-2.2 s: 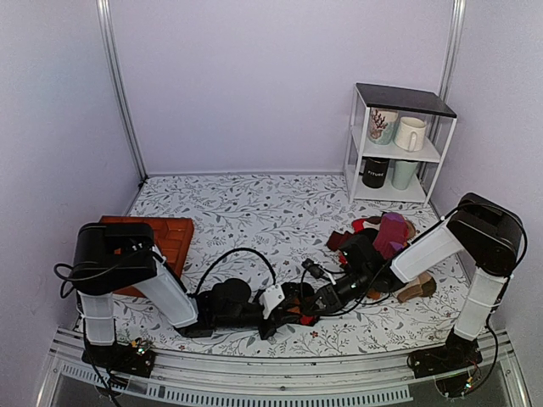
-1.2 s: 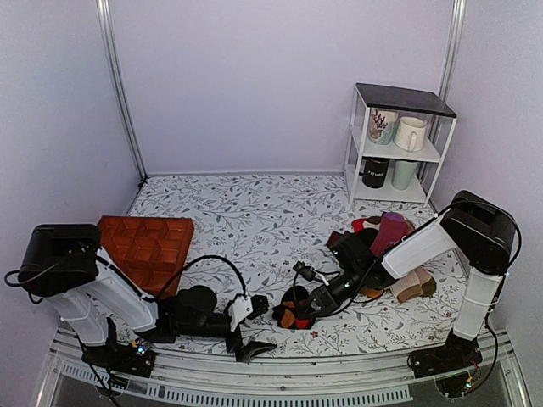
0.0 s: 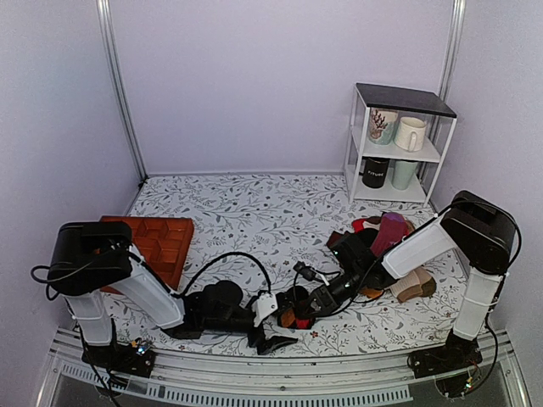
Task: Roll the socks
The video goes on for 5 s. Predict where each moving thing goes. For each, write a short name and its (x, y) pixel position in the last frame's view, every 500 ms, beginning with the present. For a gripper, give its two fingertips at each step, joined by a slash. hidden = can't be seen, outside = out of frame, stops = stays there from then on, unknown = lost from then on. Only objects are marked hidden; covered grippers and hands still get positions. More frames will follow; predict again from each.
robot's left gripper: (288, 306)/(296, 340) (286, 297)/(295, 336) (291, 304)/(298, 340) (294, 309)/(298, 328) (296, 313)/(299, 325) (295, 315)/(298, 325) (297, 321)/(299, 329) (299, 322)/(300, 330) (299, 322)/(301, 330) (294, 306)/(303, 335) (255, 291)/(272, 325)
robot's right gripper: (300, 318)/(302, 317) (300, 318)/(302, 317) (300, 318)/(302, 317) (301, 318)/(302, 317) (301, 316)/(303, 315) (305, 306)/(311, 298) (311, 309)/(313, 290) (310, 327)/(312, 310) (306, 323)/(307, 317) (301, 319)/(302, 315) (296, 314)/(298, 312)

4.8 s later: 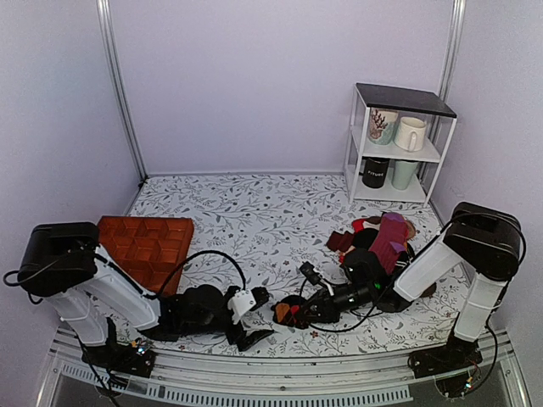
black, red and orange argyle socks: (290, 311) (290, 310) (290, 310) (291, 310) (291, 310) (291, 311) (293, 312) (297, 311) (303, 310) stops
robot's left gripper: (257, 297)/(272, 331) (273, 293)/(281, 329) (286, 301)/(289, 328) (290, 302)/(293, 325) (286, 303)/(290, 328) (283, 305)/(287, 328) (287, 310)/(289, 322) (292, 312)/(294, 322) (295, 313)/(298, 320) stops
robot's right gripper: (298, 315)/(299, 313) (296, 314)/(297, 313) (296, 315)/(297, 314) (296, 315)/(298, 314) (296, 316)/(297, 315) (296, 316)/(297, 316) (297, 317)/(299, 316) (299, 313)/(302, 310) (317, 303)/(320, 289) (311, 316)/(312, 297) (308, 316)/(310, 303)

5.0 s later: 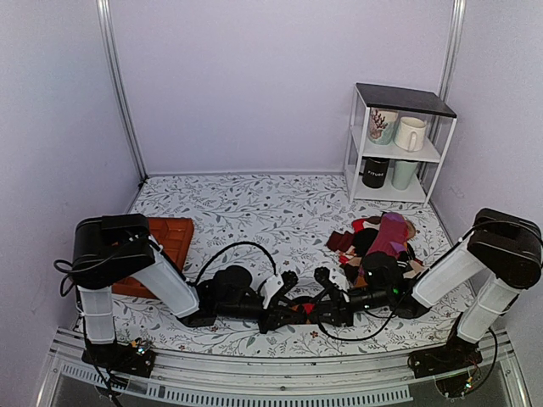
black, red and orange argyle socks: (303, 310) (299, 309) (285, 305) stops
robot's left gripper: (296, 314)/(299, 320) (293, 309)/(296, 315) (263, 288)/(276, 313) (267, 280)/(280, 316) (276, 289)/(282, 314) (277, 283)/(285, 319) (280, 291)/(284, 313) (284, 302)/(284, 304) stops
robot's right gripper: (308, 316)/(310, 304) (303, 311)/(304, 307) (292, 305)/(293, 303) (291, 305)/(293, 304) (292, 305)/(293, 305) (292, 306)/(293, 305) (292, 306)/(294, 305) (293, 306)/(295, 306) (295, 302)/(301, 298) (305, 311)/(309, 290) (294, 318)/(296, 297)

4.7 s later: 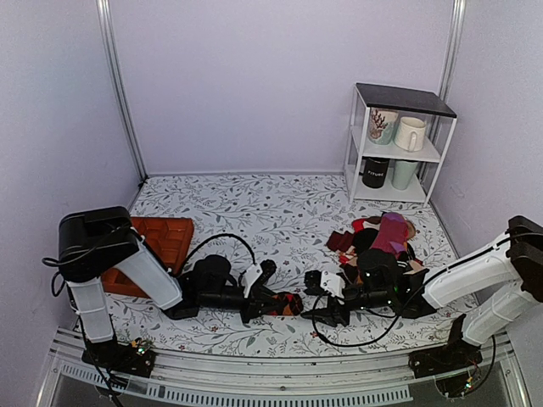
black, red and orange argyle socks: (284, 304) (283, 304) (283, 304) (280, 304) (272, 304) (266, 304) (265, 304) (266, 304) stops
robot's left gripper: (280, 302)/(281, 305) (281, 302)/(282, 305) (281, 302)/(282, 305) (281, 301)/(282, 304) (272, 295)/(277, 308) (221, 278)/(241, 308) (237, 278)/(251, 310) (257, 285)/(265, 319) (265, 295)/(269, 324) (264, 296)/(269, 322) (266, 304)/(268, 315)
robot's right gripper: (301, 315)/(304, 293) (291, 317)/(293, 296) (287, 317)/(290, 299) (285, 310)/(287, 302) (281, 310)/(282, 303) (274, 312)/(275, 305) (274, 312)/(275, 305) (273, 313)/(274, 307) stops

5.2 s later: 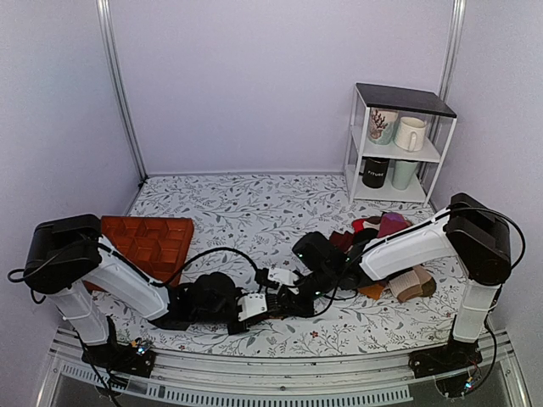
black, red and orange argyle socks: (270, 306) (262, 294) (237, 247) hidden hidden hidden hidden hidden hidden hidden hidden
orange compartment tray: (136, 255) (136, 255) (136, 255) (136, 255) (136, 255) (136, 255) (136, 255) (136, 255) (136, 255) (136, 255) (150, 247)
robot's left gripper: (266, 305)/(268, 316) (256, 291)/(260, 300) (230, 244)/(236, 251) (167, 218)/(175, 220) (147, 231)/(156, 231) (135, 230)/(143, 230) (137, 232)/(145, 235) (130, 229)/(138, 231) (139, 240)/(146, 243) (144, 243)/(151, 245) (157, 241)/(164, 242)
robot's right gripper: (274, 316)/(275, 310) (295, 299)/(298, 283) (297, 292)/(299, 276) (298, 296)/(301, 281) (299, 300)/(302, 286) stops

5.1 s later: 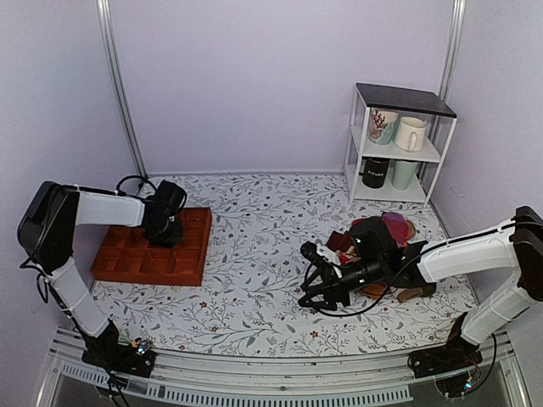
orange compartment tray: (154, 244) (178, 237) (177, 237) (177, 237) (177, 237) (179, 238) (182, 239) (182, 239) (183, 239) (188, 242) (188, 243)
robot's left gripper: (166, 237)/(173, 238) (185, 229)/(192, 230) (160, 221)/(168, 222) (150, 219)/(158, 221) (175, 223)/(182, 225) (184, 229)/(190, 232) (194, 234)/(200, 236) (196, 237)/(203, 239) (196, 236)/(206, 239) (195, 238)/(211, 242) (192, 238)/(209, 243)

